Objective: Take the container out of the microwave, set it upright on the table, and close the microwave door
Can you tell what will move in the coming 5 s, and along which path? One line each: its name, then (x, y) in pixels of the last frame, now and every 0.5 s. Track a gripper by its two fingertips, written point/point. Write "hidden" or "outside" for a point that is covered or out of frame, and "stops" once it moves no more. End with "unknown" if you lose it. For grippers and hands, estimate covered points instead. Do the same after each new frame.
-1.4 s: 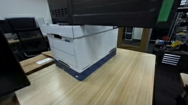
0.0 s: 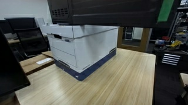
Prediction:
red instant noodle bowl: hidden hidden hidden hidden (121, 37) (132, 71) (134, 73) stops

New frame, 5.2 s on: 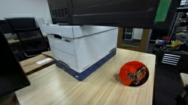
black microwave door: (125, 13) (124, 13) (123, 13) (122, 14) (123, 13) (123, 13) (123, 13) (123, 13) (123, 13) (123, 13) (120, 12)

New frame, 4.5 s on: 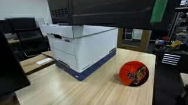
black microwave door: (123, 13) (120, 12) (117, 12) (113, 11) (107, 11) (100, 11) (96, 11) stops

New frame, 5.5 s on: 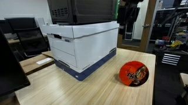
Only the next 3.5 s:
red instant noodle bowl: (134, 73) (134, 73) (134, 73) (134, 73) (132, 69) (130, 67) stops
black robot gripper: (121, 34)/(129, 32) (128, 47)/(132, 44) (134, 55)/(135, 51) (138, 62)/(138, 58) (134, 61)/(135, 59) (131, 58)/(133, 56) (129, 54)/(133, 50) (126, 49)/(134, 44)

